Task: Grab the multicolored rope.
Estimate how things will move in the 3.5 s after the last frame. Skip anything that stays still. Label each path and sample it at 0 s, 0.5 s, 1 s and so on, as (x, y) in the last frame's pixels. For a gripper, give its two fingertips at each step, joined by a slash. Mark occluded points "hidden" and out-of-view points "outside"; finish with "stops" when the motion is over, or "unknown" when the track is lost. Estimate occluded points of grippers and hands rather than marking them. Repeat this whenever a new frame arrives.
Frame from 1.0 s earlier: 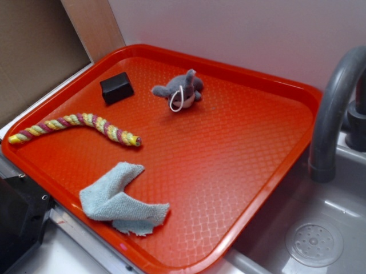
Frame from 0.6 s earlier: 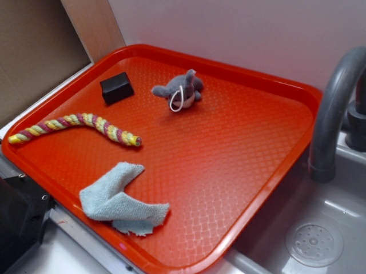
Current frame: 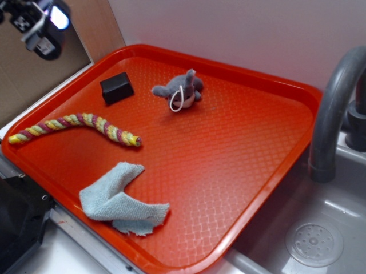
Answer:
multicolored twisted rope: (78, 123) (78, 123) (78, 123) (78, 123) (78, 118) (77, 102) (75, 87) (74, 74)
robot's right gripper: (73, 24)/(68, 46) (111, 52)/(84, 78) (121, 90)/(87, 116) (128, 117)/(99, 144) (128, 128)/(107, 148) (117, 134)/(105, 148) (110, 68)/(110, 86) (82, 15)/(94, 27)

